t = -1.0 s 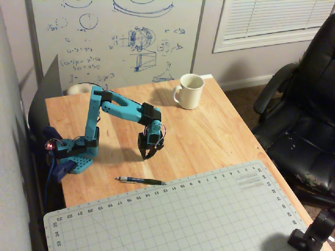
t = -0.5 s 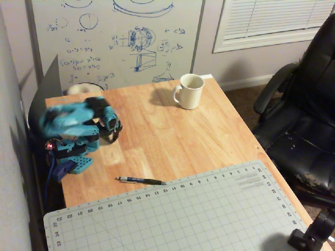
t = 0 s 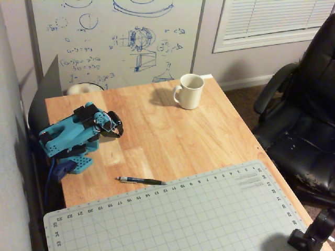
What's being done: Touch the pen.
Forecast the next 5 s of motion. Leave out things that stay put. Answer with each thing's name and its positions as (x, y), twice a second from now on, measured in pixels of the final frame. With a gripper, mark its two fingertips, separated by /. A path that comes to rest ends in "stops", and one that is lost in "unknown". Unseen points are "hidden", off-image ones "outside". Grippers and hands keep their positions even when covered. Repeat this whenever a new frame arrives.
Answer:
robot gripper: (101, 133)/(103, 135) (101, 133)/(103, 135) (106, 130)/(108, 131) (132, 122)/(134, 120) (151, 143)/(153, 142) (157, 167)/(159, 166) (156, 176)/(159, 176) (155, 179)/(158, 179) (155, 181)/(157, 180) (155, 181)/(157, 180) (158, 182)/(160, 181)

